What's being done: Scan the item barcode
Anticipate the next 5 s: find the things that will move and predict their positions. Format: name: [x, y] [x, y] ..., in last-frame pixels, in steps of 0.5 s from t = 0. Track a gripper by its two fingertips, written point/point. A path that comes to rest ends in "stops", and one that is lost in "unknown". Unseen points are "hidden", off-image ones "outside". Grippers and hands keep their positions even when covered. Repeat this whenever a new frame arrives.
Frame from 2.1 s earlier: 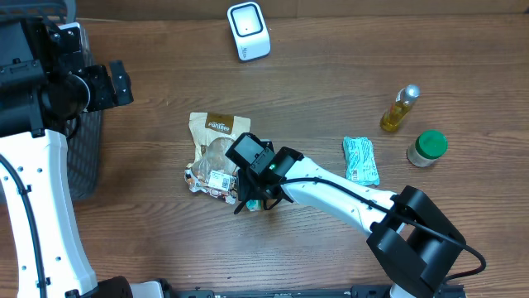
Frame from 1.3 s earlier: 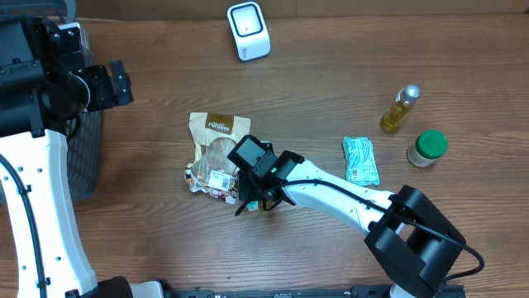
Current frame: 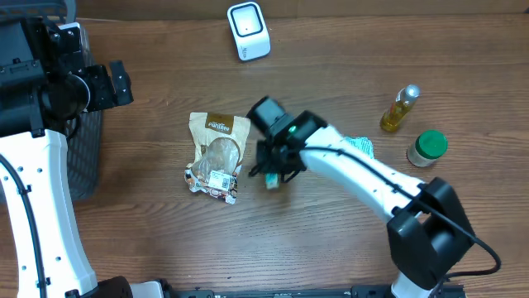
small teal tissue pack: [271, 173] [289, 153] [292, 147] [292, 146] [292, 145] [292, 148] [292, 151] [291, 151] [291, 151] [286, 151] [275, 154]
robot's right gripper: [273, 165]/[274, 165] [294, 143]/[296, 143] [293, 141]/[296, 142] [293, 141]/[295, 141] [292, 140]/[295, 140] [289, 148]/[301, 149] [288, 139]/[316, 142] [309, 136]/[309, 136] [306, 148]/[306, 148] [296, 150]/[296, 150] [283, 149]/[304, 153]

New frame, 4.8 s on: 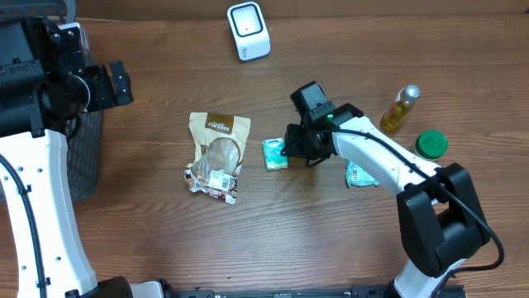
robot's right gripper: [289, 150]/[298, 152] [285, 149]/[301, 151] [286, 149]/[300, 150] [277, 147]/[309, 148] [280, 146]/[304, 146] [283, 148]/[303, 148] [283, 150]/[299, 150] [282, 149]/[298, 149] [281, 151]/[297, 150] [279, 152]/[293, 151] [281, 155]/[291, 155]

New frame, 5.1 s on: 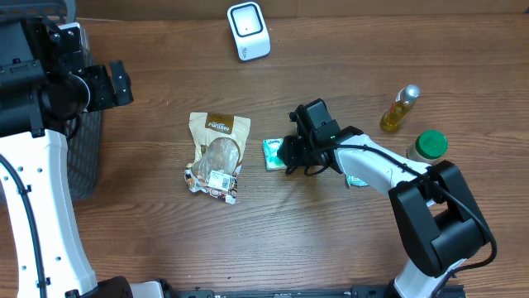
small teal tissue pack: [275, 154] [275, 154] [275, 154] [281, 150] [276, 151] [282, 153] [303, 150] [315, 147] [315, 147] [313, 128] [288, 126]
robot's right gripper: [282, 155]/[291, 155] [282, 155]/[289, 155] [283, 155]/[285, 155] [289, 151]/[289, 151] [283, 151]/[283, 151] [287, 151]/[287, 151] [325, 146]/[325, 146] [327, 146]/[327, 146] [327, 145]/[327, 145] [325, 128]/[325, 128] [297, 125]/[297, 125]

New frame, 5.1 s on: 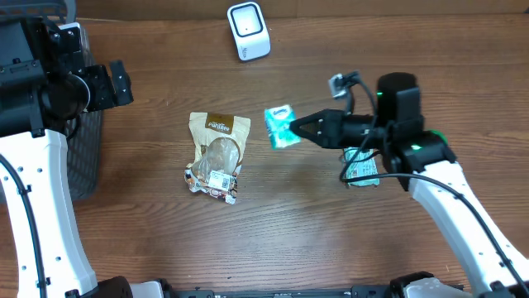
small teal tissue pack: [282, 127] [271, 151] [281, 155] [285, 157] [285, 157] [285, 154] [285, 149] [285, 144] [296, 147] stops
robot's right gripper: [290, 129]/[290, 129] [282, 150]/[282, 150] [289, 154]/[289, 154] [292, 156]/[292, 156] [290, 152]/[297, 153] [290, 155]/[297, 157] [287, 157]/[287, 157] [290, 141]/[290, 141] [305, 141]/[305, 141] stops

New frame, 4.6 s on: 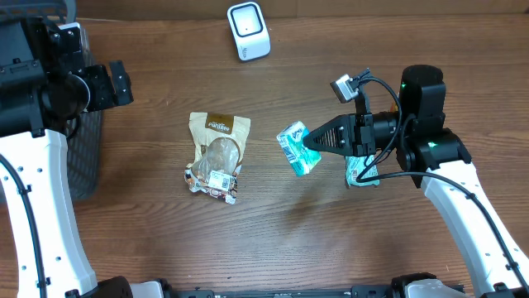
small teal tissue pack: [298, 148] [296, 145] [295, 142] [291, 148] [290, 144] [284, 78] hidden hidden hidden hidden hidden
robot's right gripper: [306, 142]/[306, 142] [306, 142]/[306, 142] [304, 136]/[304, 136] [300, 148]/[300, 148] [298, 143]/[298, 143] [296, 63]/[296, 63] [269, 22]/[269, 22] [255, 24]/[255, 24] [249, 16]/[249, 16] [258, 7]/[258, 7] [255, 15]/[255, 15]

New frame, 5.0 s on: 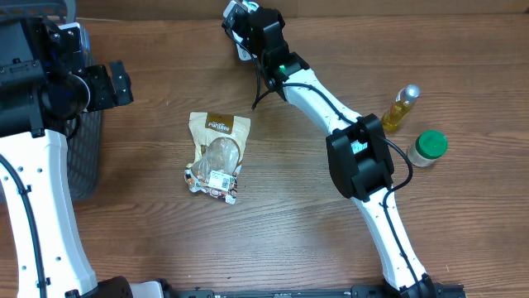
small teal tissue pack: hidden hidden [318, 127] [345, 196] [351, 213] [351, 213] hidden hidden [351, 213] stops
beige and brown snack pouch: [217, 156] [217, 156] [217, 156] [217, 156] [217, 156] [217, 156] [217, 157] [223, 158] [254, 164] [269, 185] [269, 185]
robot's right gripper: [255, 15]/[255, 15] [262, 17]/[262, 17] [316, 94]/[316, 94] [315, 146]/[319, 146] [294, 145]/[312, 146] [219, 151]/[235, 146] [194, 134]/[215, 124] [213, 141]/[239, 131] [253, 151]/[289, 145] [267, 168]/[304, 162] [266, 167]/[303, 161]

